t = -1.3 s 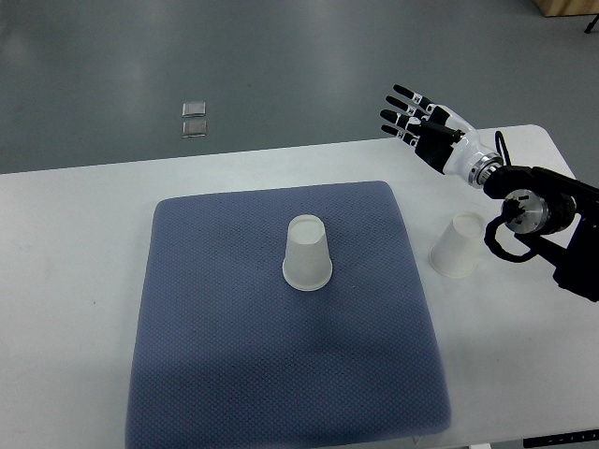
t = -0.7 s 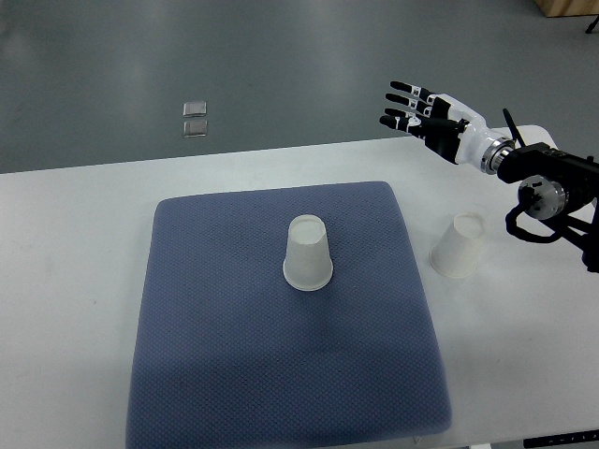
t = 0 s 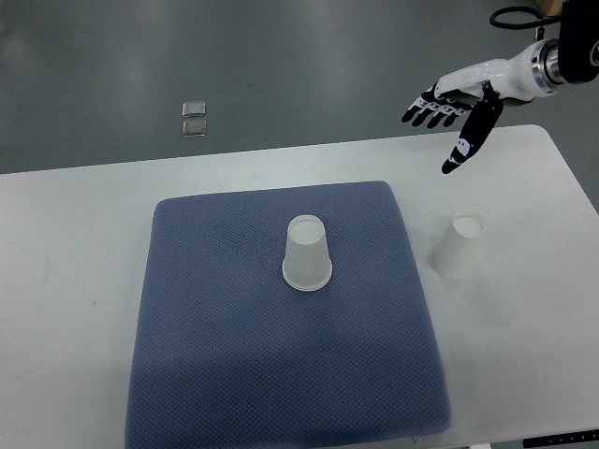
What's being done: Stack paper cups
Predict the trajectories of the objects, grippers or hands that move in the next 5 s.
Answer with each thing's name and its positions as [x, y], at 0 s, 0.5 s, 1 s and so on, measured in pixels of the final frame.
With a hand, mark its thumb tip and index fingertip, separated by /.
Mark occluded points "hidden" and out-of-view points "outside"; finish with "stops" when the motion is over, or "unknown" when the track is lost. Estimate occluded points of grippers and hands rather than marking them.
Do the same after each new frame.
white paper cup: [458, 246] [458, 246] [458, 246] [458, 246] [458, 246] [458, 246] [457, 246] [455, 234] [443, 176] [368, 167] [300, 186]
five-fingered robot hand: [444, 171]/[403, 120] [452, 179]/[406, 130] [462, 201]/[418, 155] [471, 237]/[434, 193] [473, 254]/[439, 211] [474, 256]/[440, 213] [474, 255]/[443, 217] [471, 238]/[446, 212] [463, 179]/[431, 153] [389, 170]/[353, 142] [320, 190]/[283, 162]

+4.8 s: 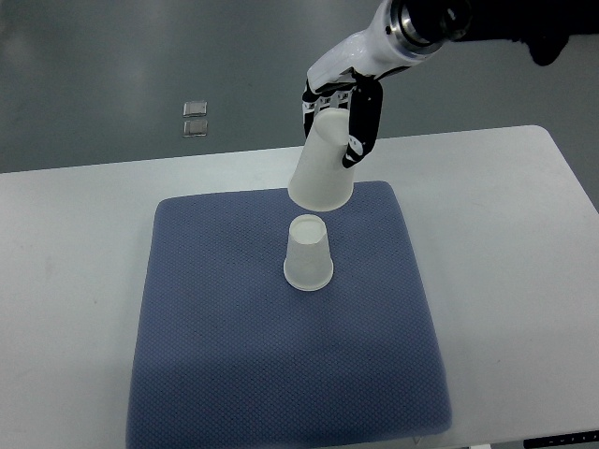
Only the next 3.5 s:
white paper cup: [324, 162] [296, 195] [301, 206] [307, 229] [307, 248] stops
five-fingered robot hand: [345, 166]/[307, 135] [314, 199]/[278, 171] [317, 209]/[281, 182] [323, 213]/[285, 183] [320, 199]/[285, 163] [316, 148]/[303, 108] [353, 109]/[356, 76] [417, 118]/[411, 95]

